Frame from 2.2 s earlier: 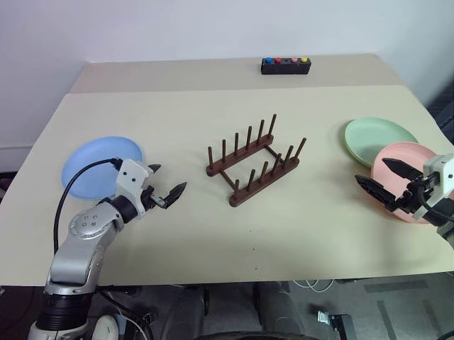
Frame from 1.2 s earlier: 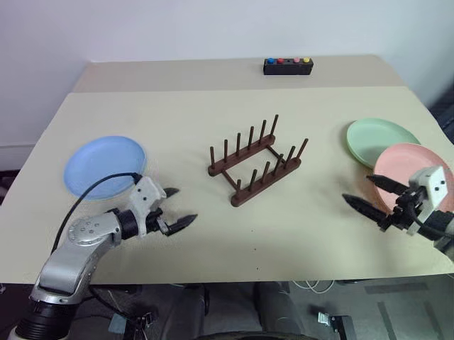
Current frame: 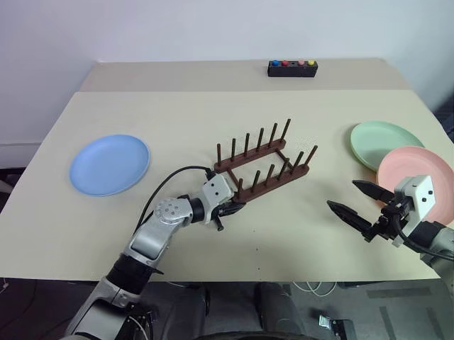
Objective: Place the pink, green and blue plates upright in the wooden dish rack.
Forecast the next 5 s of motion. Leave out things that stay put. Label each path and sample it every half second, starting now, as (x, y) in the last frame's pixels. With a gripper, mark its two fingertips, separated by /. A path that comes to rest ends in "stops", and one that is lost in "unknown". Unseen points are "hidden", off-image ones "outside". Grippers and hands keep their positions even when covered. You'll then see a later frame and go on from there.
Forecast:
wooden dish rack: (264, 165) (283, 173) (297, 178) (297, 178) (297, 178) (297, 176) (297, 171) (294, 162) (291, 153) stops
left gripper: (240, 195)/(246, 204) (249, 195)/(255, 207) (257, 195)/(262, 208) (252, 191)/(257, 211) (247, 198)/(251, 216) (257, 213)/(258, 215) (263, 202)/(265, 205) (259, 189)/(260, 192) (255, 178)/(257, 181) (253, 177)/(255, 180) (249, 198)/(251, 201)
right gripper: (327, 200)/(352, 181) (328, 214)/(353, 194) (329, 223)/(354, 201) (330, 220)/(354, 200) (335, 218)/(349, 206) (338, 210)/(340, 207) (331, 200)/(333, 198) (328, 190)/(330, 187) (325, 179)/(328, 176) (324, 183)/(327, 180) (344, 197)/(371, 181)

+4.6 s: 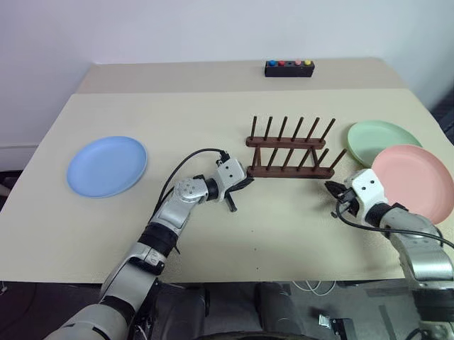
pink plate: (416, 185) (416, 185) (416, 185) (427, 158) (417, 99) (376, 67) (346, 83) (342, 90) (343, 95) (347, 103) (345, 128)
left gripper: (252, 177)/(254, 180) (248, 203)/(250, 206) (260, 207)/(262, 210) (263, 207)/(264, 210) (264, 205)/(266, 207) (262, 198)/(263, 200) (258, 195)/(260, 198) stops
right gripper: (324, 183)/(327, 181) (349, 200)/(382, 181) (362, 207)/(380, 203) (385, 188)/(394, 185) (388, 137)/(397, 133) (366, 96)/(379, 91) (350, 99)/(361, 95) (348, 102)/(358, 98) (351, 103)/(362, 100) (356, 110)/(367, 108) (358, 115)/(372, 110)

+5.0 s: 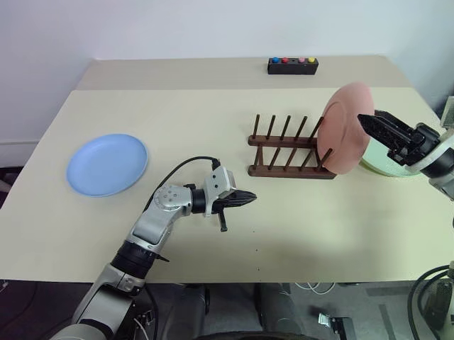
green plate: (387, 147) (387, 147) (392, 146) (417, 125) (410, 68) (323, 16) (293, 69) (301, 97) (303, 109) (306, 120) (306, 120)
left gripper: (255, 195)/(257, 198) (260, 196)/(262, 199) (264, 196)/(266, 199) (265, 197)/(267, 200) (263, 195)/(264, 198) (257, 191)/(259, 194) stops
right gripper: (358, 115)/(372, 110) (363, 160)/(384, 144) (372, 180)/(388, 166) (394, 156)/(399, 152) (384, 112)/(390, 107) (307, 70)/(320, 62) (289, 103)/(305, 98) (295, 118)/(311, 115) (292, 124)/(315, 113) (289, 129)/(319, 112) (296, 129)/(324, 108)

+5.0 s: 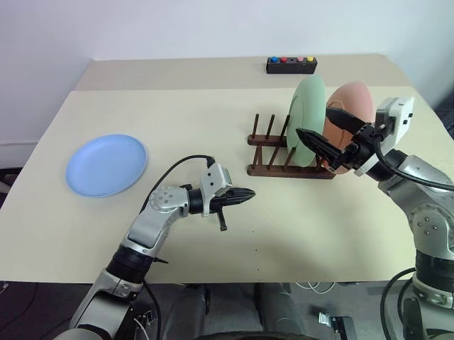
blue plate: (106, 166) (106, 166) (106, 166) (117, 161) (127, 157) (148, 143) (207, 96) (241, 78) (249, 79) stops
left gripper: (254, 191)/(255, 194) (243, 181)/(247, 188) (143, 120)/(171, 135) (127, 130)/(147, 140) (112, 139)/(123, 145) (111, 132)/(115, 135) (162, 82)/(166, 83) (191, 62)/(195, 63) (199, 62)/(204, 63) (200, 61)/(204, 62) (195, 60)/(207, 60)
right gripper: (296, 129)/(324, 108) (311, 129)/(343, 91) (261, 186)/(272, 136) (258, 189)/(269, 142) (255, 193)/(265, 147) (252, 193)/(261, 148) (248, 161)/(257, 118) (242, 142)/(246, 121) (241, 139)/(239, 134) stops

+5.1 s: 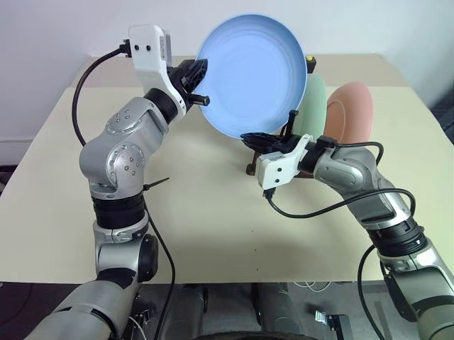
blue plate: (251, 76) (248, 78) (245, 41) (252, 65) (259, 90) (263, 100) (266, 109) (269, 119) (270, 123) stops
left gripper: (194, 60)/(207, 59) (126, 22)/(159, 13) (148, 108)/(176, 118) (191, 156)/(212, 178) (212, 168)/(230, 193) (216, 169)/(234, 195) (217, 168)/(235, 195) (218, 168)/(236, 194) (218, 168)/(236, 194) (219, 167)/(238, 193) (182, 163)/(202, 185)
right gripper: (242, 140)/(240, 135) (243, 142)/(242, 137) (231, 99)/(235, 93) (244, 88)/(253, 84) (256, 96)/(266, 93) (261, 99)/(270, 97) (261, 99)/(275, 100) (256, 100)/(280, 103) (262, 102)/(284, 101) (273, 102)/(300, 87) (339, 154)/(370, 132)

